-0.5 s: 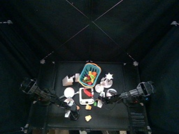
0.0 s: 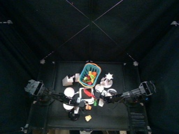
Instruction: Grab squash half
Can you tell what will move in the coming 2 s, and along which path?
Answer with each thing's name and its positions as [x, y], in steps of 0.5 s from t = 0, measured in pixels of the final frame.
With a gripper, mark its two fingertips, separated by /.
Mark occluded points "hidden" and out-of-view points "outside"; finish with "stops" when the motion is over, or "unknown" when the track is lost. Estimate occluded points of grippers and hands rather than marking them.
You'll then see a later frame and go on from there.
robot's left gripper: [85, 106]/[84, 112] [90, 104]/[88, 110] stops

